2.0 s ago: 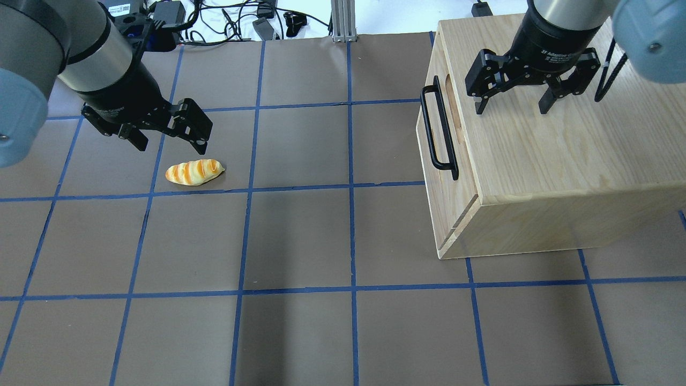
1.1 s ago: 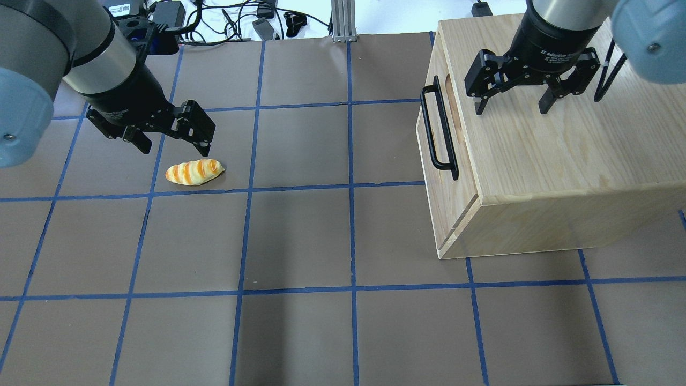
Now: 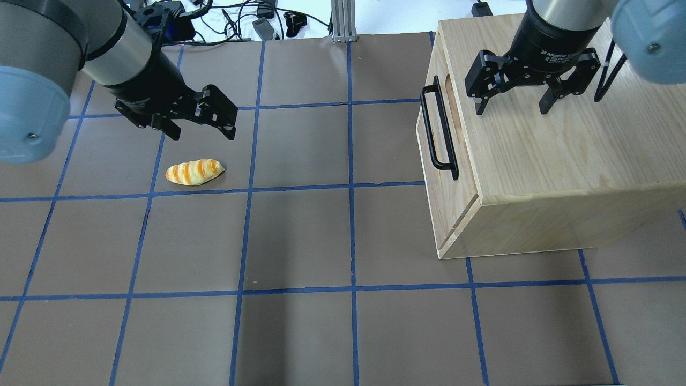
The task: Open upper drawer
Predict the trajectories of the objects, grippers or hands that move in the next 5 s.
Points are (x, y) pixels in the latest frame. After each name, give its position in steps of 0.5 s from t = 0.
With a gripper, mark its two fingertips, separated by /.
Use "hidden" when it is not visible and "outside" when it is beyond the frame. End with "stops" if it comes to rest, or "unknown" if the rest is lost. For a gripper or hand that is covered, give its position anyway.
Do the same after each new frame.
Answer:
robot's left gripper: (190, 132)/(240, 131) (269, 129)/(319, 125) (327, 138)/(376, 129) (361, 142)/(410, 131) (383, 145)/(431, 130) (389, 148)/(436, 132) (388, 152)/(434, 136) (387, 155)/(432, 139) (385, 157)/(430, 142) (379, 154)/(424, 140) (371, 152)/(417, 138)

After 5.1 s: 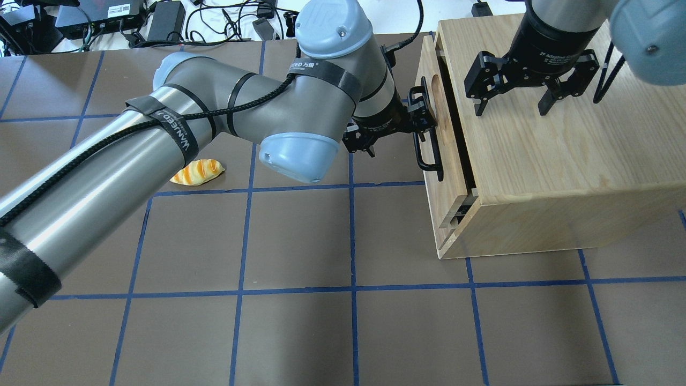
wooden drawer with black handle: (497, 130) (482, 131) (466, 131) (452, 132) (440, 133) (428, 134) (419, 134) stops
robot's left gripper: (367, 151)/(412, 138) (351, 145)/(396, 133) (335, 141)/(379, 129) (327, 140)/(372, 128) (313, 136)/(358, 125) (302, 133)/(347, 123) (293, 130)/(337, 120) (288, 130)/(333, 119) (282, 127)/(329, 115) (233, 97)/(285, 87) (149, 84)/(202, 80)

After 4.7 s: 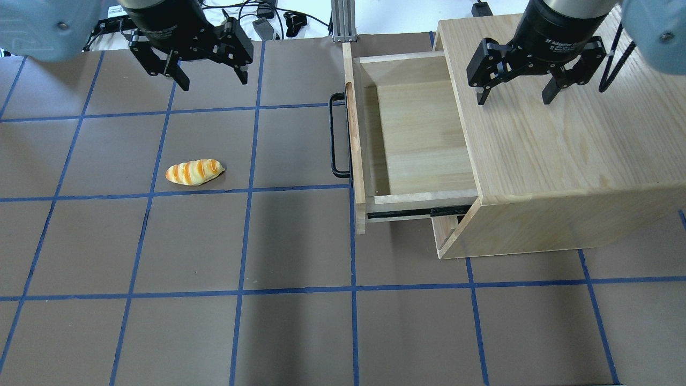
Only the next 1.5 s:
robot's left gripper: (191, 86)/(245, 80) (121, 88)/(175, 86) (108, 99)/(164, 98) (118, 102)/(173, 100)

